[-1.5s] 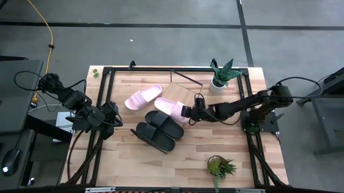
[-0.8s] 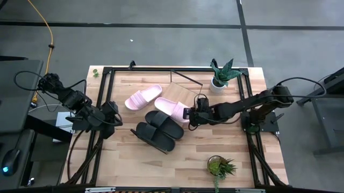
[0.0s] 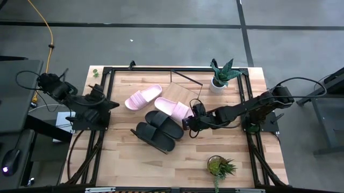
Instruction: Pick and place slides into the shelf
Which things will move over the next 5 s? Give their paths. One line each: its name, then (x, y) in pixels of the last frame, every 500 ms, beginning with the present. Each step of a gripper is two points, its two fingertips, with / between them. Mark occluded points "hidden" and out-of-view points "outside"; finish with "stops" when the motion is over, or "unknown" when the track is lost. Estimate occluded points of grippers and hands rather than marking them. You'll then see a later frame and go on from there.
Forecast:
robot's left gripper: (120, 105)/(120, 105) (123, 101)/(123, 101) (125, 99)/(125, 99) (135, 98)/(135, 98) (149, 86)/(149, 86) (143, 87)/(143, 87) (134, 92)/(134, 92) (130, 96)/(130, 96) (131, 95)/(131, 96) (139, 80)/(139, 81) (140, 87)/(140, 88)
robot's right gripper: (186, 120)/(189, 119) (186, 126)/(189, 124) (194, 122)/(196, 121) (198, 119)/(200, 118) (199, 120)/(202, 118) (202, 115)/(204, 114) (201, 110)/(204, 110) stops

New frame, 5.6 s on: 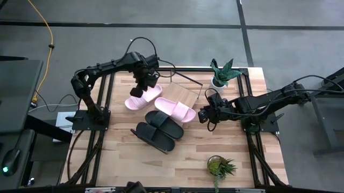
robot's left gripper: (146, 91)/(145, 91) (147, 92)/(147, 92) (149, 89)/(148, 93) (148, 91)/(147, 95) (147, 93)/(145, 97) (147, 92)/(145, 97) (147, 92)/(146, 97) (147, 92)/(146, 97) (146, 95)/(145, 99) stops

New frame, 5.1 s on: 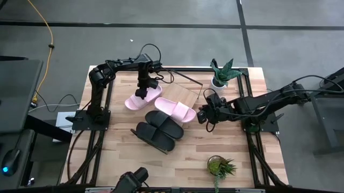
pink slide sandal: (144, 97) (144, 97) (143, 97) (142, 98) (139, 99) (135, 102) stops
robot's left gripper: (143, 96)/(143, 99) (142, 96)/(141, 99) (142, 96)/(141, 99) (141, 97)/(140, 100) (137, 98)/(137, 100) (133, 103)/(132, 106) (136, 102)/(136, 105) stops

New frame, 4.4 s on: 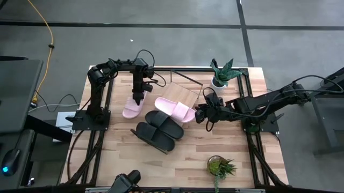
pink slide sandal: (135, 102) (135, 102) (135, 101) (136, 99) (141, 87) (146, 75) (153, 72) (157, 75) (154, 76) (144, 77) (149, 92)
robot's left gripper: (138, 103)/(138, 106) (137, 103)/(137, 105) (136, 104)/(136, 105) (138, 103)/(138, 103) (145, 92)/(145, 92) (149, 77)/(149, 77) (157, 72)/(157, 72) (161, 75)/(161, 75) (157, 75)/(157, 75) (147, 75)/(147, 75) (153, 89)/(153, 89)

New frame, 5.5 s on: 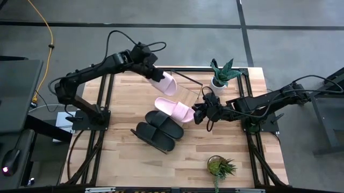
pink slide sandal: (161, 81) (169, 84) (173, 85) (175, 89) (180, 88) (183, 90) (185, 90) stops
robot's left gripper: (164, 78)/(164, 78) (173, 80)/(173, 80) (178, 82)/(178, 82) (179, 85)/(179, 85) (181, 84)/(181, 84) (184, 87)/(184, 87) stops
robot's right gripper: (192, 107)/(194, 106) (192, 107)/(195, 105) (192, 107)/(195, 105) (196, 101)/(199, 100) (212, 104)/(214, 104) (206, 105)/(206, 106) (201, 102)/(202, 102) (199, 98)/(200, 98) (196, 99)/(197, 99) stops

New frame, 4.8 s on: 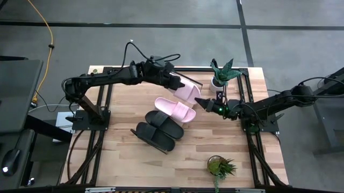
robot's left gripper: (183, 85)/(184, 86) (181, 83)/(185, 84) (182, 73)/(183, 75) (165, 70)/(166, 73) (159, 79)/(159, 82) stops
robot's right gripper: (195, 99)/(195, 99) (197, 97)/(197, 97) (198, 99)/(198, 99) (205, 103)/(205, 103) (203, 103)/(203, 103) (198, 103)/(198, 103) (196, 101)/(196, 101) (197, 102)/(197, 102) (197, 101)/(197, 101) (197, 100)/(199, 102) (198, 99)/(200, 100)

